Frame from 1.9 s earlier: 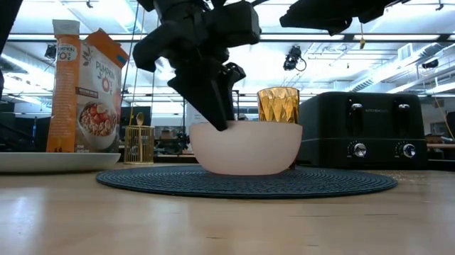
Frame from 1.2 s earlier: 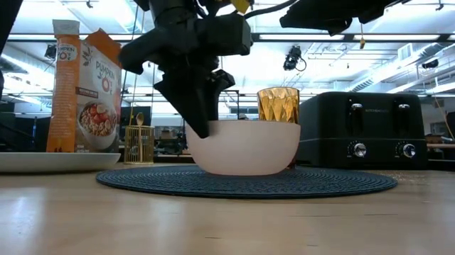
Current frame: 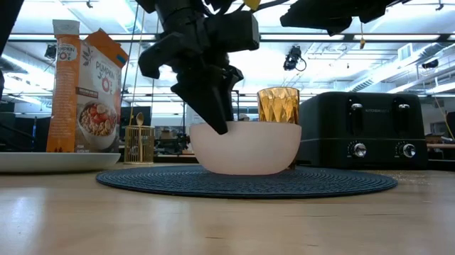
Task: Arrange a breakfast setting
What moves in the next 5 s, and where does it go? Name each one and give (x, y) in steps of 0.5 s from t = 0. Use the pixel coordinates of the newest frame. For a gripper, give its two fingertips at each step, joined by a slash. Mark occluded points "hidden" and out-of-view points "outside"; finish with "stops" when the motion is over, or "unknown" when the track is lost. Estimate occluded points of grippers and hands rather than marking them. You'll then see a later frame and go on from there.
orange Pumpkin O's cereal box: (87, 98) (87, 98) (87, 98) (87, 98) (87, 98) (87, 98) (87, 98) (85, 98) (84, 98) (95, 85) (111, 64)
gold spoon: (140, 134) (140, 134) (140, 134) (140, 134) (140, 134) (140, 134) (140, 134) (140, 134) (140, 134) (144, 134) (149, 134)
left gripper: (223, 134)/(232, 131) (213, 137)/(223, 133) (208, 137)/(219, 133) (204, 103)/(213, 100) (154, 50)/(159, 47) (112, 26)/(122, 22) (103, 30)/(120, 34) (84, 36)/(108, 55) (85, 53)/(98, 67) (96, 50)/(101, 55) (101, 29)/(106, 33)
right gripper: (282, 25)/(280, 19) (282, 25)/(280, 19) (282, 25)/(280, 19) (282, 25)/(280, 19) (280, 24)/(279, 18) (276, 25)/(275, 19) (273, 29)/(271, 23) (272, 31)/(270, 25) (272, 31)/(270, 25) (269, 36)/(266, 28) (262, 45)/(260, 34)

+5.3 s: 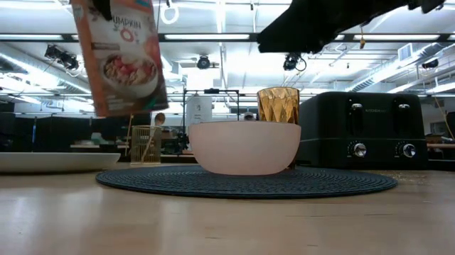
orange Pumpkin O's cereal box: (121, 51) (136, 37) (157, 28) (166, 24) (170, 21) (174, 18) (176, 18) (177, 14) (179, 6) hidden hidden
right gripper: (259, 50)/(257, 38) (248, 53)/(238, 44) (233, 33)/(223, 19) (229, 21)/(215, 0) (226, 11)/(213, 0) (224, 3)/(212, 0) (223, 0)/(213, 0) (222, 0)/(213, 0) outside outside outside

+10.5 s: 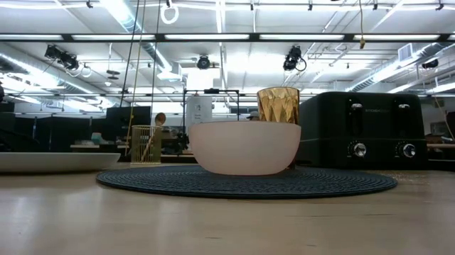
orange Pumpkin O's cereal box: hidden hidden hidden hidden (392, 11) (399, 4) (390, 2) (371, 2) (338, 4) (320, 7) (328, 9)
left gripper: outside outside (178, 29)/(174, 4) (175, 34)/(171, 9) (171, 44)/(167, 17) (175, 16)/(168, 0) (204, 7)/(195, 0) (219, 1)/(210, 0) (214, 0)/(206, 0) (211, 1)/(204, 0) (207, 5)/(202, 0)

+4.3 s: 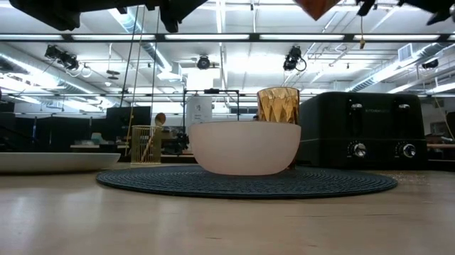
orange Pumpkin O's cereal box: (317, 6) (325, 8) (332, 11) (342, 13) (362, 14) (409, 11) (451, 4) hidden hidden (376, 17) (322, 19)
left gripper: (213, 0)/(205, 0) (208, 3)/(203, 0) (204, 7)/(200, 0) (194, 15)/(193, 1) (182, 28)/(185, 6) (183, 33)/(185, 7) (189, 27)/(187, 0) (203, 19)/(197, 0) (198, 19)/(200, 2) (187, 58)/(204, 25) (184, 96)/(204, 80)
right gripper: outside outside outside (369, 0)/(369, 0) (388, 0)/(388, 0) (402, 0)/(402, 0) outside outside outside outside (393, 0)/(392, 1)

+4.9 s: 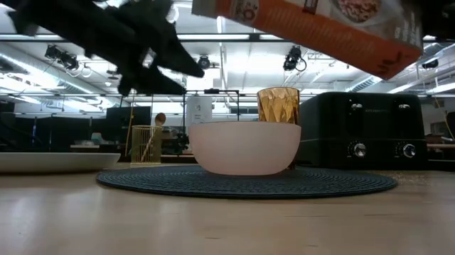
pale pink bowl: (245, 147) (245, 147) (245, 147) (245, 147) (243, 147) (222, 147) (192, 145) (192, 146) (197, 147) stops
orange Pumpkin O's cereal box: (323, 18) (317, 22) (320, 19) (326, 14) (327, 13) (327, 14) (335, 15) (339, 15) (333, 20) (315, 32) (297, 44)
left gripper: (185, 92)/(203, 74) (179, 110)/(207, 100) (177, 119)/(205, 113) (176, 127)/(200, 122) (180, 147)/(201, 140) (169, 139)/(178, 137) (148, 133)/(155, 133) (143, 122)/(156, 122) (143, 102)/(161, 101) (144, 75)/(161, 71) (145, 48)/(162, 41)
right gripper: (395, 0)/(394, 0) (386, 0)/(385, 5) (383, 0)/(382, 3) (383, 0)/(381, 1) (381, 0)/(379, 0) (381, 0)/(379, 0) (392, 0)/(390, 0) (398, 0)/(396, 0) (394, 3)/(392, 4) (378, 10)/(378, 12) (362, 17)/(363, 21)

